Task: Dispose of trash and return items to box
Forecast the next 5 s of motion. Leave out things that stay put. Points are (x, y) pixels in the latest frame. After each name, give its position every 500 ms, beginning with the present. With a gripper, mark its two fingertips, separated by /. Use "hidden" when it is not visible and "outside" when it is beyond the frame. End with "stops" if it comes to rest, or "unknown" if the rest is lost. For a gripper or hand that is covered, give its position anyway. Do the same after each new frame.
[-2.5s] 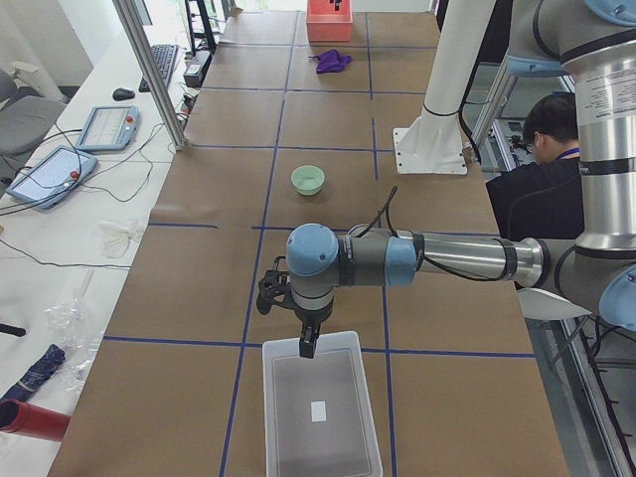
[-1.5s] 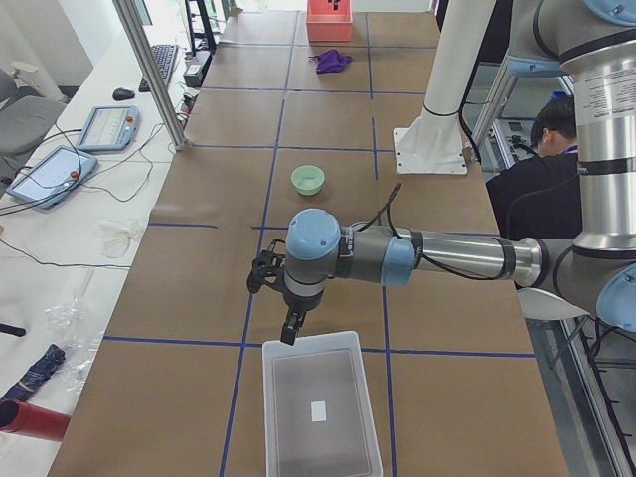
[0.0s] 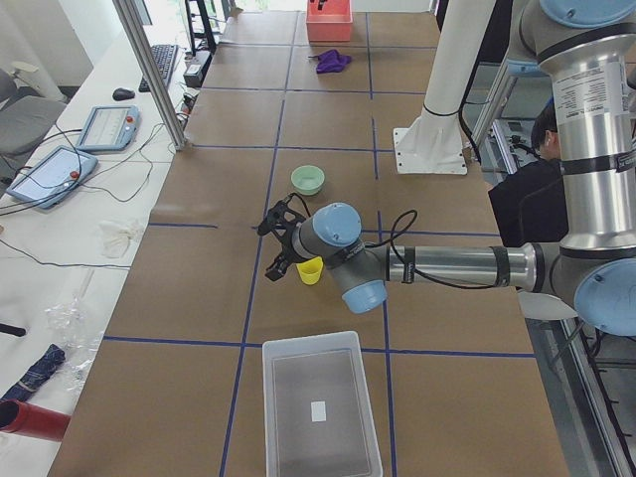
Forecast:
yellow cup: (310, 269) (310, 269) (310, 269) (311, 269) (313, 267) (316, 268) (314, 300) (312, 329) (312, 344) (313, 359) (318, 365)
robot's left gripper: (270, 271)/(289, 245) (287, 285)/(295, 260) (302, 284)/(305, 265) (307, 283)/(308, 270) (308, 275)/(308, 275) (312, 276)/(312, 276) (307, 297)/(307, 297) (304, 341)/(304, 340) (301, 382)/(302, 381) (304, 372)/(305, 371) (313, 367)/(313, 367)

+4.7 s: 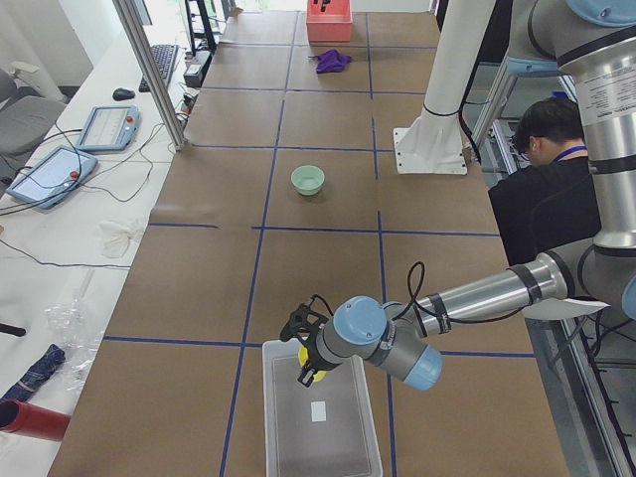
purple cloth: (331, 62) (331, 62) (331, 62) (331, 62) (331, 62) (331, 62) (331, 62) (329, 45) (328, 28) (326, 12) (324, 7)
robot's left gripper: (307, 368)/(307, 368) (315, 368)/(315, 367) (316, 368)/(319, 364) (296, 362)/(317, 337) (279, 323)/(302, 299) (274, 311)/(298, 288) (270, 306)/(294, 283) stops
robot's right gripper: (324, 15)/(317, 8) (324, 15)/(317, 8) (324, 15)/(317, 8) (323, 15)/(317, 8) (324, 26)/(317, 19) (333, 50)/(327, 41) (334, 65)/(328, 57) (330, 64)/(328, 62) (330, 50)/(330, 49) (327, 11)/(326, 10) outside

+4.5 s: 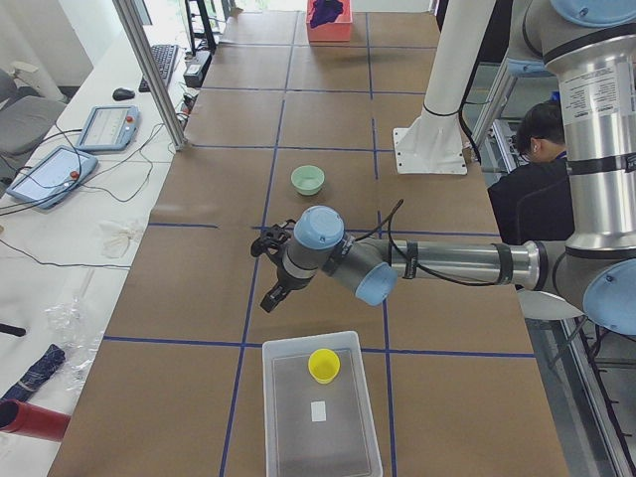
light green bowl: (308, 180) (308, 180) (308, 180) (308, 180) (308, 180) (308, 180) (308, 180) (308, 180) (308, 180) (309, 177) (306, 198)
robot's left gripper: (270, 307)/(294, 284) (269, 305)/(293, 282) (269, 304)/(293, 281) (257, 281)/(281, 259) (274, 224)/(288, 201) (303, 196)/(309, 173) (310, 191)/(309, 172) (308, 190)/(306, 180) (311, 197)/(308, 187) (314, 191)/(314, 191) (306, 188)/(306, 188)
robot's right gripper: (327, 10)/(326, 9) outside outside (324, 1)/outside stops

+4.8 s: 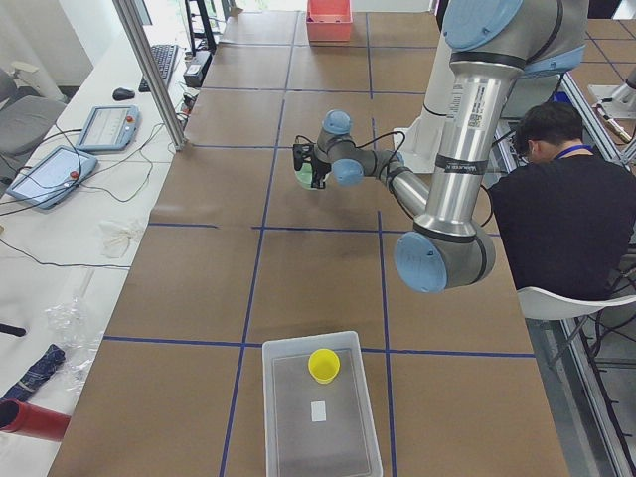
light green bowl: (311, 174) (298, 232) (286, 291) (281, 349) (297, 398) (313, 412) (323, 428) (316, 444) stops
robot's left gripper: (313, 188)/(313, 187) (291, 200)/(292, 199) (264, 264)/(265, 263) (257, 358)/(257, 358) (279, 412)/(279, 411) (310, 431)/(311, 430) (314, 436)/(316, 432) (278, 406)/(299, 375) (260, 343)/(279, 311) (279, 361)/(293, 326) (303, 365)/(314, 329)
robot's right gripper: (323, 3)/outside (323, 3)/outside (323, 3)/outside (323, 3)/outside (323, 2)/outside (323, 2)/outside (322, 2)/outside (320, 2)/outside (319, 5)/outside (324, 15)/(322, 8) (328, 12)/(327, 5)

